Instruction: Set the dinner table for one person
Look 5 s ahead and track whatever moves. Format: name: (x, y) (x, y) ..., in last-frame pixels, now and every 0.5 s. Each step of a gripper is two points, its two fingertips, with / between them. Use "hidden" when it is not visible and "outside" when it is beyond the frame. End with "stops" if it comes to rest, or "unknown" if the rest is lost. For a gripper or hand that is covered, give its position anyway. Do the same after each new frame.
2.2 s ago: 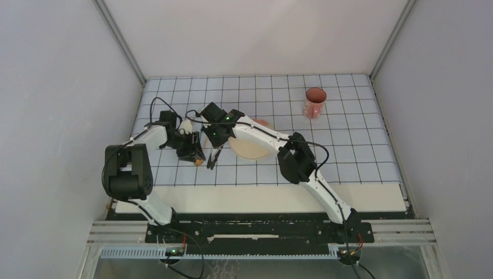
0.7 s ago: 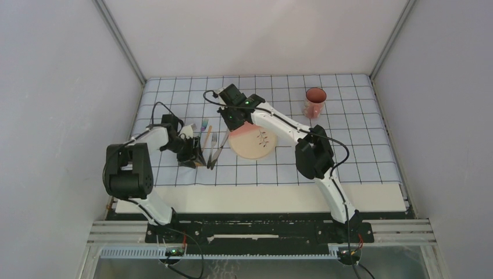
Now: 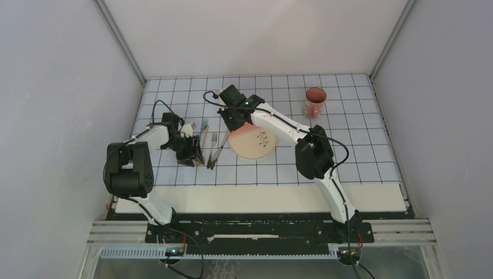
robot's left gripper: (195, 165)/(204, 163) (195, 164)/(204, 162) (199, 160)/(204, 159) (202, 160)/(202, 160) (201, 162)/(207, 161) (202, 165)/(208, 164) (201, 168)/(208, 166) (204, 166)/(211, 166) (201, 158)/(208, 158) (201, 158)/(213, 159) (202, 159)/(216, 161)

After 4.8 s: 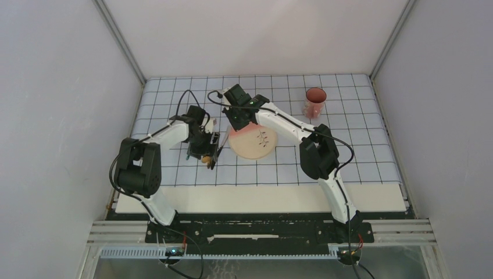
gold spoon: (207, 144) (207, 144) (207, 144) (205, 142) (204, 141) (203, 141) (202, 143) (201, 141) (200, 135) (209, 129) (233, 125)
robot's left gripper: (202, 158)/(216, 160) (201, 158)/(213, 160) (204, 158)/(211, 159) (206, 157)/(207, 157) (201, 153)/(206, 154) (196, 158)/(203, 160) (197, 160)/(202, 161) (198, 158)/(198, 158) (195, 152)/(195, 152) (209, 141)/(209, 141) (240, 131)/(240, 131)
robot's right gripper: (235, 128)/(235, 128) (237, 129)/(237, 129) (237, 129)/(237, 129) (237, 129)/(237, 129) (237, 129)/(237, 129) (237, 129)/(237, 129) (238, 130)/(238, 130) (238, 131)/(238, 131) (238, 131)/(238, 131) (272, 105)/(272, 105) (310, 87)/(310, 87)

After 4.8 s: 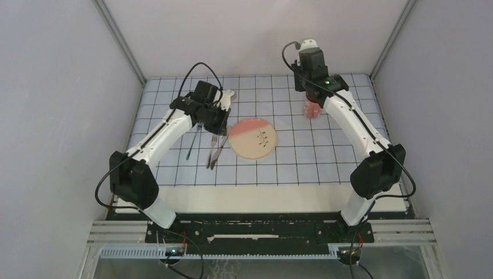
gold spoon: (223, 123) (256, 128) (288, 132) (299, 138) (302, 134) (303, 127) (303, 122) (302, 127) (300, 133) (297, 137) (293, 139)
robot's left gripper: (227, 134)/(227, 134) (266, 133)/(266, 133) (284, 149)/(284, 149) (297, 153)/(297, 153) (300, 157)/(300, 157) (293, 152)/(293, 152) (303, 136)/(303, 136) (303, 141)/(303, 141) (302, 149)/(302, 149) (296, 155)/(296, 155) (286, 157)/(286, 157)
robot's right gripper: (301, 81)/(301, 81) (326, 89)/(327, 89) (353, 93)/(354, 93) (350, 100)/(351, 100) (347, 104)/(347, 104) stops

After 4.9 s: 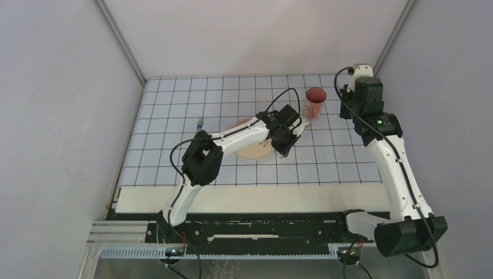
gold spoon: (293, 139) (293, 144) (296, 148) (305, 144) (304, 146) (302, 148) stops
robot's left gripper: (287, 156)/(287, 156) (280, 148)/(280, 148) (276, 147)/(276, 147) (283, 140)/(283, 140) (284, 140)/(284, 140) (282, 143)/(282, 143) (287, 142)/(282, 148) (294, 127)/(287, 140) (270, 116)/(272, 132) (211, 111)/(223, 122) (176, 120)/(193, 124)
robot's right gripper: (344, 105)/(345, 105) (343, 105)/(343, 105) (340, 106)/(341, 106) (342, 106)/(342, 106) (343, 106)/(343, 106) (342, 106)/(342, 106) (342, 106)/(342, 106) (340, 107)/(341, 107) (327, 104)/(329, 104) (301, 135)/(303, 134) (283, 149)/(286, 146)

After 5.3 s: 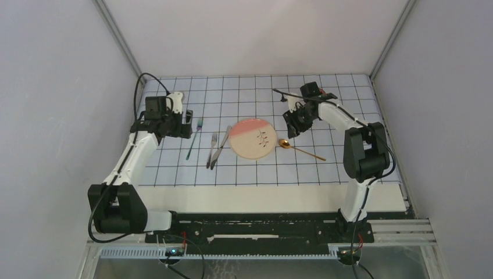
gold spoon: (300, 150) (300, 150) (300, 150) (300, 150) (300, 151) (300, 151) (299, 153) (298, 153) (300, 141) (306, 144) (309, 139)
robot's right gripper: (289, 137)/(294, 133) (282, 138)/(287, 133) (285, 148)/(287, 143) (283, 148)/(284, 143) (282, 142)/(283, 137) (282, 144)/(283, 139) (281, 142)/(281, 142) (282, 142)/(282, 142) (295, 123)/(295, 123) (304, 125)/(304, 125) (310, 117)/(310, 117)

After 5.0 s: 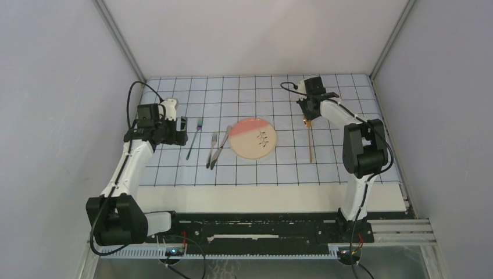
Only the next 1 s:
gold spoon: (310, 139) (305, 139) (300, 145)
robot's right gripper: (310, 117)/(310, 117) (304, 118)/(304, 118) (300, 124)/(300, 124)

